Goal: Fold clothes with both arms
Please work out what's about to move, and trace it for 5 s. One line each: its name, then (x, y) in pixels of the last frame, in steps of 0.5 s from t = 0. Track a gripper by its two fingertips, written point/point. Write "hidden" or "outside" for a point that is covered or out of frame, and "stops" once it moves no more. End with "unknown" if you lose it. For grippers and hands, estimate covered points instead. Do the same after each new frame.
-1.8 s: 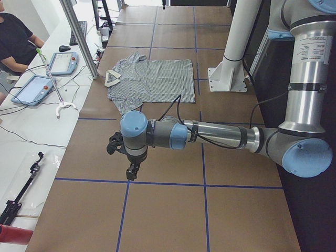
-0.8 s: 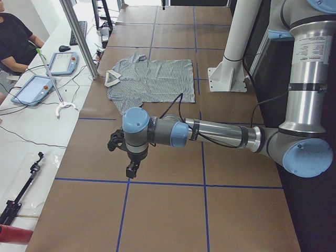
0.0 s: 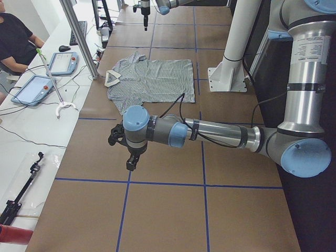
robot's left gripper: (134, 168)/(142, 151) (133, 163)/(142, 146) (133, 161)/(142, 145) (133, 161)/(142, 144) (133, 161)/(142, 144) (133, 161)/(142, 145) (133, 161)/(142, 144) (133, 160)/(142, 143) (132, 159)/(142, 142) (133, 152)/(143, 136) (131, 122)/(137, 108)
robot's right gripper: (147, 32)/(148, 28) (137, 45)/(140, 41) (135, 51)/(138, 47) (137, 54)/(138, 51) (137, 54)/(138, 52) (135, 54)/(135, 54) (135, 61)/(135, 61) (130, 65)/(130, 65) (129, 65)/(129, 65) (126, 65)/(128, 62) (131, 52)/(135, 48)

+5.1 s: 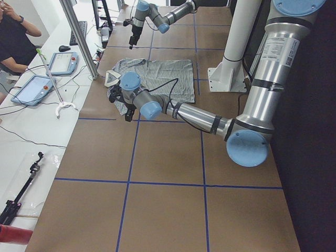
robot's left gripper: (131, 117)/(136, 104) (127, 108)/(128, 98) (122, 114)/(123, 106) (123, 115)/(124, 109) (123, 117)/(124, 111) (122, 117)/(123, 111) (122, 116)/(122, 113) (120, 111)/(120, 111) (120, 101)/(120, 101) (125, 88)/(125, 88) (123, 87)/(123, 87)
robot's right gripper: (133, 49)/(137, 45) (144, 35)/(147, 32) (146, 32)/(149, 29) stops

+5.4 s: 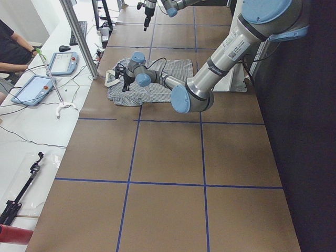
robot's left gripper: (124, 92)/(124, 91) (126, 98)/(126, 95) (126, 99)/(127, 96) (126, 98)/(126, 97) (125, 94)/(125, 94) (125, 87)/(125, 87) (124, 88)/(124, 88) (128, 85)/(128, 81) (145, 86)/(145, 82) (150, 88)/(151, 83) (150, 90)/(151, 85)
robot's right gripper: (146, 33)/(148, 29) (146, 33)/(148, 29) (146, 33)/(148, 29) (146, 33)/(148, 29) (146, 33)/(148, 29) (146, 33)/(148, 29) (146, 33)/(149, 29) (148, 34)/(152, 31) (167, 50)/(172, 47) (186, 60)/(191, 56) (190, 62)/(194, 59)

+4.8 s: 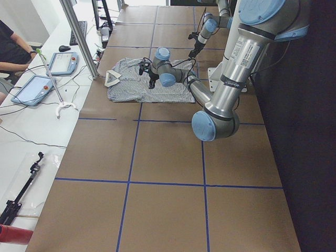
robot's left gripper: (150, 89)/(151, 84) (150, 90)/(151, 85) (150, 91)/(151, 85) (150, 91)/(151, 85) (152, 92)/(153, 87) (179, 98)/(178, 92) (194, 103)/(193, 98) (196, 104)/(195, 100) (195, 101)/(195, 101) (199, 91)/(199, 91) (204, 81)/(204, 81)
robot's right gripper: (190, 61)/(194, 58) (189, 62)/(194, 59) (188, 62)/(191, 59) (189, 62)/(189, 61) (189, 60)/(189, 60) (189, 58)/(189, 58) (189, 58)/(189, 58) (189, 58)/(189, 58) (189, 58)/(189, 58) (192, 54)/(192, 54) (195, 43)/(195, 43)

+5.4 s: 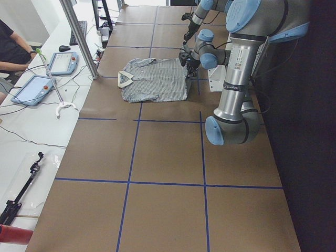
striped polo shirt: (158, 79) (153, 79) (148, 80) (145, 80) (144, 80) (144, 80) (144, 80) (144, 80) (144, 80) (144, 80) (147, 80)
robot's left gripper: (184, 78)/(184, 78) (156, 85)/(156, 85) (140, 91)/(140, 91) (130, 94)/(130, 94) (128, 95)/(128, 95) (128, 95)/(128, 94) (130, 97)/(130, 94) (131, 98)/(132, 95) (131, 98)/(132, 95) (131, 98)/(132, 95) (131, 95)/(131, 92)
robot's right gripper: (182, 46)/(182, 46) (159, 50)/(159, 50) (144, 53)/(144, 53) (136, 57)/(137, 57) (135, 57)/(135, 57) (133, 58)/(134, 57) (139, 54)/(142, 53) (154, 57)/(158, 55) (157, 59)/(162, 57) (161, 61)/(164, 59) (165, 59)/(165, 59)

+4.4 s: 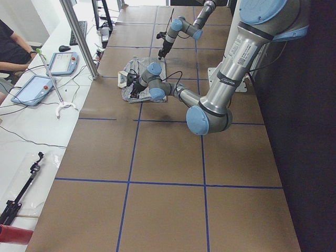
striped polo shirt: (144, 80) (146, 80) (149, 79) (165, 76) (180, 72) stops
robot's left gripper: (131, 98)/(132, 95) (131, 96)/(131, 93) (131, 93)/(131, 90) (135, 85)/(135, 82) (144, 82)/(144, 79) (163, 85)/(162, 80) (176, 93)/(175, 89) (180, 98)/(179, 94) (181, 99)/(180, 95) (179, 97)/(178, 94) (178, 98)/(177, 95)
robot's right gripper: (160, 61)/(164, 58) (164, 60)/(164, 60) (176, 58)/(176, 58) (201, 52)/(201, 52) (210, 52)/(212, 49) (187, 45)/(191, 41) (167, 38)/(171, 33) stops

